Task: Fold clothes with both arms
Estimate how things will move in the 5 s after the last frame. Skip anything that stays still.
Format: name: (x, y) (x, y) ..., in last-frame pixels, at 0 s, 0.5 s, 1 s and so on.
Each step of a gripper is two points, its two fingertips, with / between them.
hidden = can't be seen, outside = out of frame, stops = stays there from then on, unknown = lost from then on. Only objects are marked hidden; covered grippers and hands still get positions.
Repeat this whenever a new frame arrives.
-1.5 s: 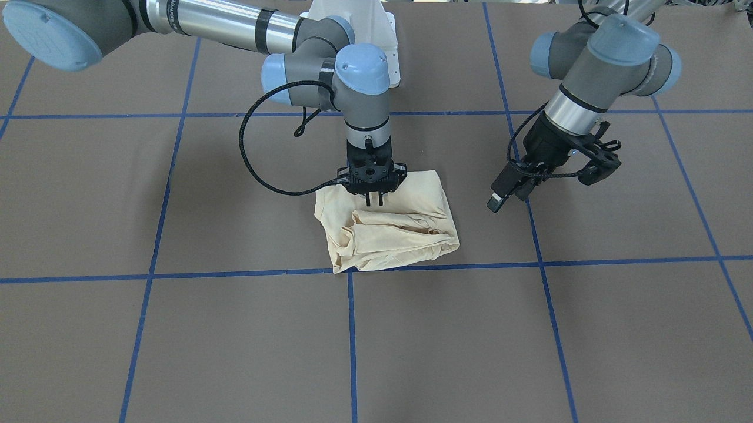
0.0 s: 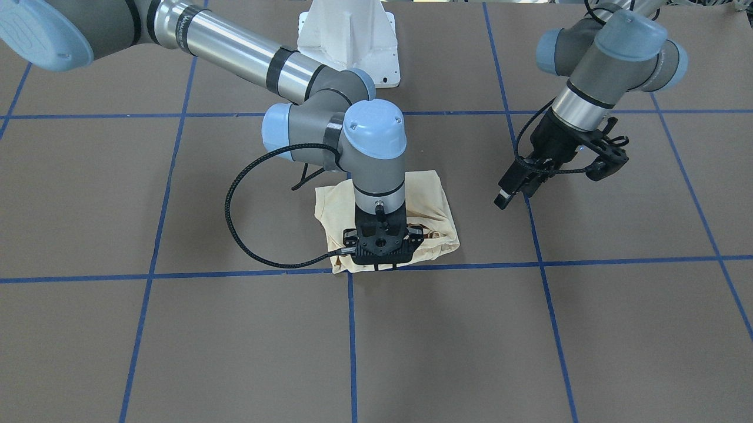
robot's left gripper: (525, 197)/(499, 207) (531, 200)/(504, 209) (533, 201)/(507, 211) (537, 200)/(512, 210) (541, 201)/(515, 211) (575, 211)/(542, 216) (642, 232)/(604, 235) (691, 239)/(647, 239) (729, 241)/(679, 241) outside outside
robot's right gripper: (393, 266)/(378, 266) (408, 218)/(394, 219) (408, 208)/(397, 209) (412, 235)/(405, 236) (400, 272)/(392, 273) (367, 285)/(328, 288) (245, 273)/(193, 274) (146, 278)/(92, 273) (69, 278)/(11, 275) outside outside

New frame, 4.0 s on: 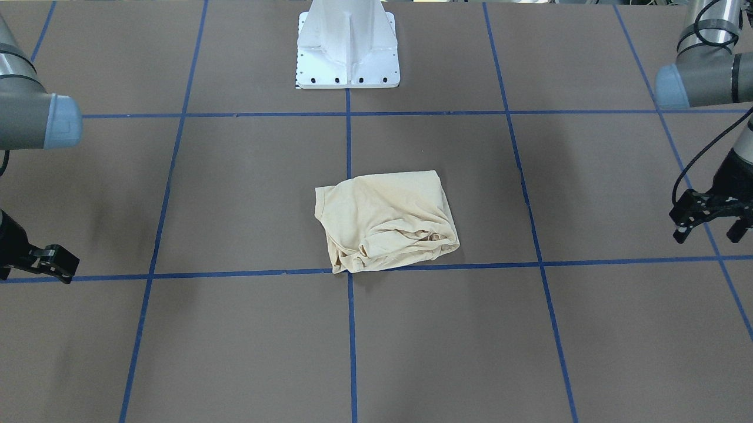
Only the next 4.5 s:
robot's left gripper: (728, 241)/(678, 242) outside outside outside outside outside outside stops
robot's right gripper: (70, 278)/(12, 275) outside outside outside outside outside stops

